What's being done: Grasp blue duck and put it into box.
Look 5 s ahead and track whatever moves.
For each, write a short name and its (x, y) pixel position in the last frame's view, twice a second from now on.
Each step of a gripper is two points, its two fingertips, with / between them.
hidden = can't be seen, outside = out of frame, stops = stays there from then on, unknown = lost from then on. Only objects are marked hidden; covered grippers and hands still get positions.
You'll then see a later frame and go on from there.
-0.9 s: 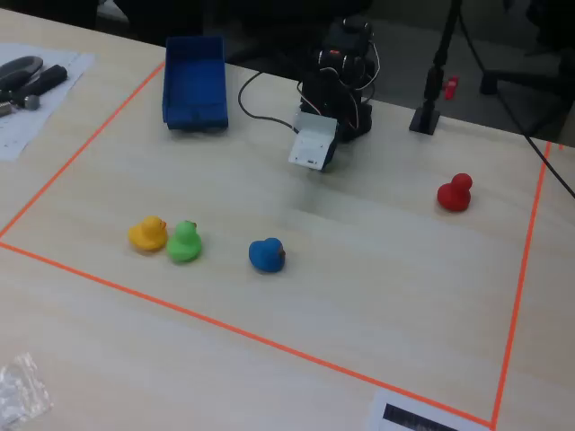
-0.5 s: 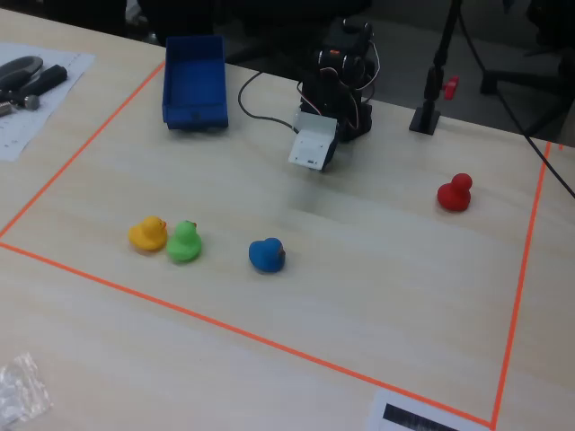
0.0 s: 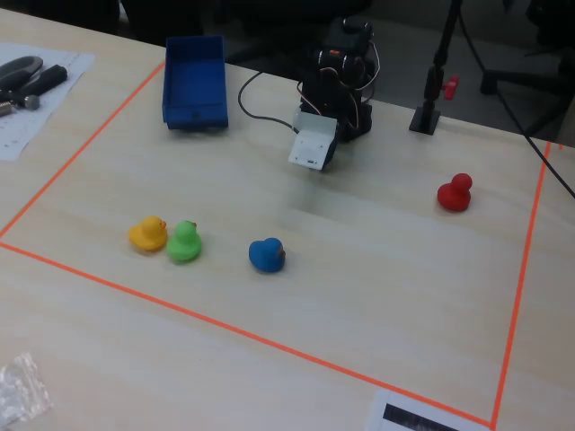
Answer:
blue rubber duck: (267, 255) (267, 255) (267, 255) (267, 255) (267, 255) (267, 255) (267, 255) (267, 255) (231, 234) (207, 172) (191, 81)
gripper: (314, 171)/(316, 171) (314, 171)/(316, 171) (314, 171)/(316, 171) (314, 170)/(314, 170) (277, 184)/(287, 187) (230, 242)/(277, 265) (248, 253)/(294, 275) (255, 255)/(290, 271) (245, 256)/(253, 260) (161, 119)/(163, 124) (193, 47)/(192, 51)

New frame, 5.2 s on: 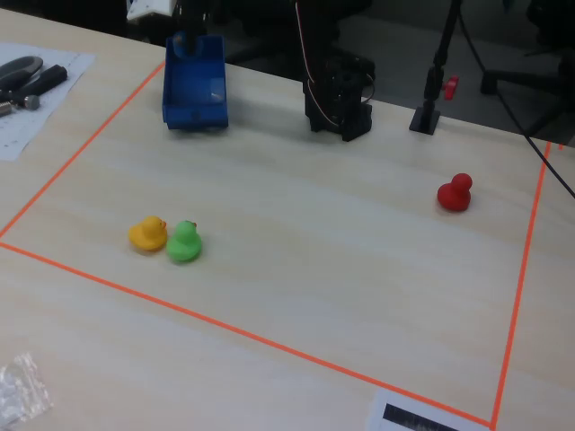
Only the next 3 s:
blue rubber duck: (185, 45) (188, 57) (188, 86) (187, 88) stops
gripper: (193, 51)/(191, 54) (197, 64)/(196, 71) (198, 61)/(196, 78) (165, 112)/(165, 113) (309, 167)/(309, 167) (315, 172)/(315, 172) (314, 172)/(314, 172)

